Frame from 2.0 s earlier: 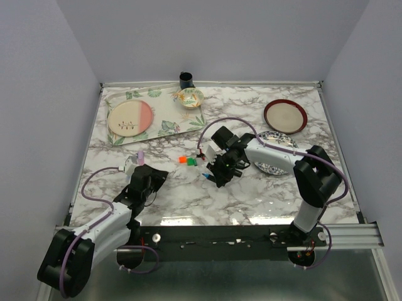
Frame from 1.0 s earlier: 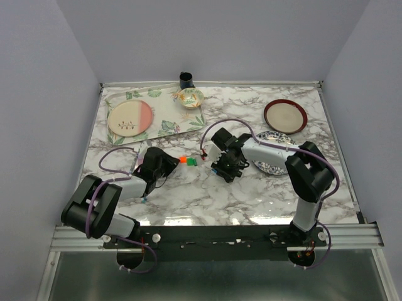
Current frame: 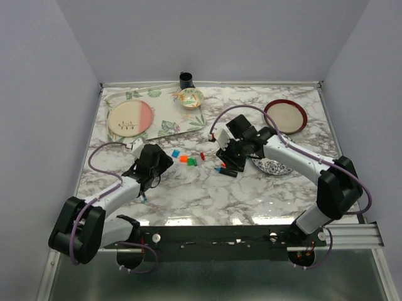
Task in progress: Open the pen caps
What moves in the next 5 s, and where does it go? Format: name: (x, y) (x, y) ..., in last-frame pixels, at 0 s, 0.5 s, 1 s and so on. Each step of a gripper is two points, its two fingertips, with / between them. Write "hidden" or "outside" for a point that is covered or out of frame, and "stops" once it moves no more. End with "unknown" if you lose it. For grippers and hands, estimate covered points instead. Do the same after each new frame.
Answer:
pink-purple highlighter: hidden hidden hidden (142, 163) (143, 162) (144, 161) (146, 160) (147, 159) stops
thin dark blue pen: (141, 186) (141, 186) (141, 185) (141, 181) (142, 178) (143, 176) (146, 175) stops
clear pen cap: hidden hidden hidden (139, 169) (140, 167) (141, 166) (143, 164) stops
robot's left gripper: (160, 166)/(170, 158) (134, 166)/(147, 157) (136, 167)/(148, 160) (137, 162)/(151, 156) (138, 160)/(152, 154) (139, 159)/(153, 153) (141, 159)/(155, 153) (141, 156)/(156, 150) (142, 152)/(156, 147) (145, 150)/(156, 146) (148, 151)/(153, 149)

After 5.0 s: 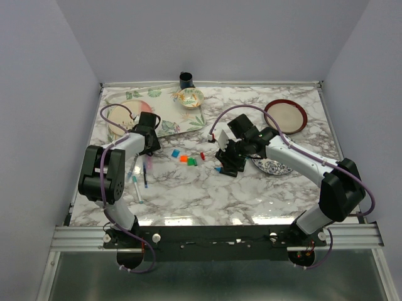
pink-purple highlighter: (149, 159) (158, 166) (170, 170) (193, 174) (199, 174) (200, 174) (201, 174) (201, 174) (202, 173) (204, 172) (206, 171)
purple highlighter cap: hidden (158, 159) (168, 161) (192, 165) (198, 164) (200, 164) (200, 164) (200, 164) (200, 164) (203, 163) (205, 162)
robot's left gripper: (147, 151)/(155, 149) (154, 156)/(157, 155) (166, 156)/(169, 154) (189, 158)/(191, 157) (198, 157)/(200, 156) (199, 157)/(201, 156) (199, 157)/(201, 155) (199, 156)/(201, 155) (199, 157)/(201, 155) (202, 158)/(203, 156) (204, 159)/(206, 157)
robot's right gripper: (224, 171)/(228, 162) (224, 171)/(227, 163) (220, 176)/(222, 168) (214, 183)/(215, 175) (213, 182)/(213, 175) (213, 182)/(213, 175) (213, 182)/(213, 175) (212, 182)/(213, 175) (212, 181)/(212, 174) (210, 182)/(211, 174) (206, 181)/(209, 173)

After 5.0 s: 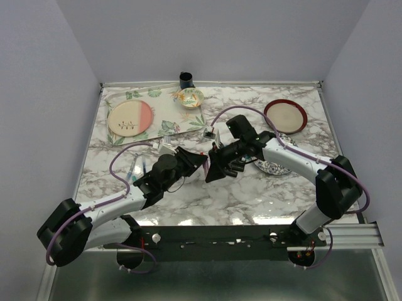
pink-purple highlighter: (207, 171) (209, 169) (210, 170) (212, 172) (212, 172) (213, 172) (213, 172) (213, 172) (211, 172) (215, 171) hidden
purple highlighter cap: (205, 162) hidden (203, 162) (204, 165) (205, 166) (205, 167) (205, 167) (205, 167) (204, 167) (174, 164) (173, 175)
robot's left gripper: (204, 158)/(206, 156) (205, 157)/(207, 155) (198, 157)/(200, 156) (195, 161)/(204, 153) (198, 164)/(208, 155) (199, 166)/(210, 155) (201, 167)/(212, 157) (203, 168)/(213, 158) (205, 162)/(207, 160) (165, 162)/(167, 159) (171, 174)/(173, 171)
robot's right gripper: (206, 180)/(208, 173) (204, 178)/(208, 172) (207, 173)/(207, 173) (209, 178)/(210, 177) (210, 178)/(210, 177) (210, 178)/(210, 177) (210, 178)/(210, 177) (211, 177)/(211, 177) (210, 177)/(210, 176) (215, 177)/(215, 177) (225, 181)/(226, 180)

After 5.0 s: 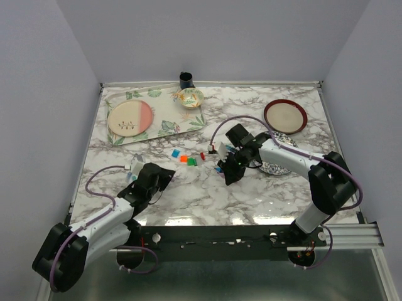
purple highlighter cap: (173, 176) (182, 178) (184, 174) (185, 166) (185, 166) (185, 166) (185, 166) (185, 166) (185, 166) hidden hidden
thin dark blue pen: hidden (145, 173) (145, 173) (145, 173) hidden (145, 173) (149, 173) (161, 172) (179, 165) (201, 169) (207, 162)
clear pen cap: hidden hidden hidden hidden hidden hidden hidden (157, 161) (176, 153) (200, 156) (204, 149)
robot's left gripper: (172, 174)/(174, 171) (181, 176)/(184, 174) (180, 175)/(185, 168) (173, 175)/(183, 166) (153, 165)/(165, 157) (140, 172)/(150, 167) (147, 172)/(148, 172) (162, 171)/(162, 171) (182, 163)/(182, 163) (203, 168)/(203, 168) (209, 164)/(209, 164)
robot's right gripper: (227, 182)/(228, 181) (233, 183)/(233, 182) (231, 187)/(232, 184) (232, 180)/(234, 173) (228, 175)/(231, 166) (227, 176)/(230, 167) (226, 177)/(229, 168) (223, 179)/(225, 170) (217, 186)/(217, 177) (212, 189)/(212, 181) (209, 181)/(211, 174)

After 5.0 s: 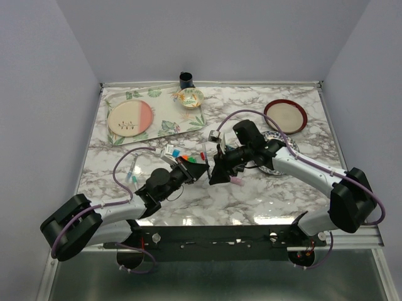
thin dark blue pen: (207, 162) (210, 161) (210, 165) (209, 171) (209, 172) (209, 172) (209, 172) (210, 173) (210, 175) hidden hidden
clear pen cap: (204, 149) (205, 147) hidden hidden hidden hidden hidden hidden hidden hidden (178, 173)
robot's left gripper: (208, 164)/(208, 164) (213, 162)/(213, 162) (199, 159)/(208, 156) (193, 163)/(205, 159) (193, 159)/(205, 155) (192, 157)/(205, 153) (200, 154)/(203, 153) (182, 143)/(182, 143) (158, 152)/(158, 152) (169, 166)/(169, 166) (177, 167)/(177, 167)
robot's right gripper: (209, 182)/(211, 175) (210, 175)/(211, 174) (211, 179)/(211, 179) (212, 182)/(212, 182) (212, 184)/(212, 184) (212, 184)/(212, 184) (213, 185)/(213, 185) (210, 182)/(210, 182) (217, 184)/(217, 184) (231, 173)/(231, 173) (237, 171)/(238, 170)

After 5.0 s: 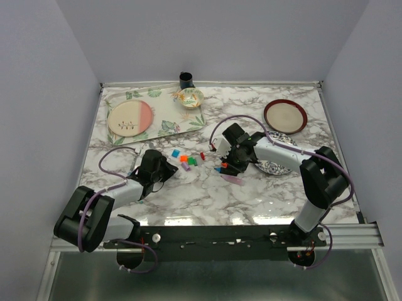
white marker with teal cap: (138, 190) (138, 190) (138, 190) (138, 190) (138, 190) (138, 190) (143, 186) (154, 178) (158, 179) (169, 179) (192, 176)
robot's left gripper: (176, 168)/(176, 168) (175, 167)/(179, 163) (169, 167)/(176, 161) (150, 168)/(160, 160) (137, 186)/(145, 175) (134, 192)/(141, 181) (141, 181)/(145, 177) (152, 173)/(152, 173) (156, 173)/(156, 172) (166, 174)/(166, 174) (183, 169)/(184, 168)
robot's right gripper: (237, 171)/(237, 170) (237, 172)/(238, 169) (236, 172)/(239, 166) (233, 169)/(236, 162) (232, 170)/(235, 164) (232, 171)/(235, 164) (232, 171)/(235, 164) (232, 171)/(235, 164) (232, 171)/(234, 165) (229, 173)/(231, 167) (219, 182)/(219, 176)

